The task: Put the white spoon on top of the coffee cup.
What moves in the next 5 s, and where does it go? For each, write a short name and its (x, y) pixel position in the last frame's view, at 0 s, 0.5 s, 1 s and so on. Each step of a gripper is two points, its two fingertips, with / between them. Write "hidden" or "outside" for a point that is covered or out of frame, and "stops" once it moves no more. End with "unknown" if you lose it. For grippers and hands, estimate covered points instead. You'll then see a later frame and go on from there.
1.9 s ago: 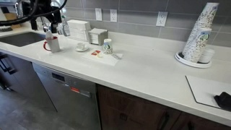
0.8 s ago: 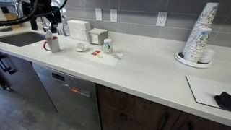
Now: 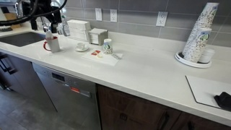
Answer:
gripper: (54, 33)/(36, 30) (57, 32)/(39, 30) (75, 34)/(58, 36) (87, 41)/(72, 43) (95, 45)/(82, 46) (95, 44)/(83, 45) (98, 47)/(86, 48) (101, 50)/(90, 51) (100, 52)/(91, 53) (99, 53)/(94, 54) (97, 52)/(97, 52)

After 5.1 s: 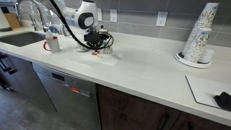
small white spoon: (99, 55) (99, 55) (99, 55) (99, 55) (98, 55) (97, 53) (94, 42) (100, 35) (103, 36) (105, 37) (107, 39)
gripper: (97, 52)/(96, 52) (98, 49)/(95, 49) (99, 51)/(94, 51) (99, 53)/(94, 54) (98, 54)/(95, 54) (97, 53)/(95, 53) (93, 41)/(91, 41) (99, 35)/(98, 35) (102, 35)/(101, 35) (104, 36)/(102, 36) (107, 39)/(106, 39)

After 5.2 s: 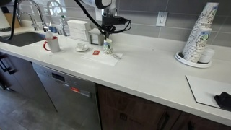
gripper: (108, 39)/(106, 39) (109, 40)/(107, 40) (109, 40)/(108, 40) (110, 40)/(107, 41) (111, 39)/(105, 39) (110, 38)/(104, 39) (110, 38)/(104, 39) (110, 39)/(104, 40) (110, 39)/(104, 39) (109, 34)/(106, 35) (115, 27)/(108, 27)

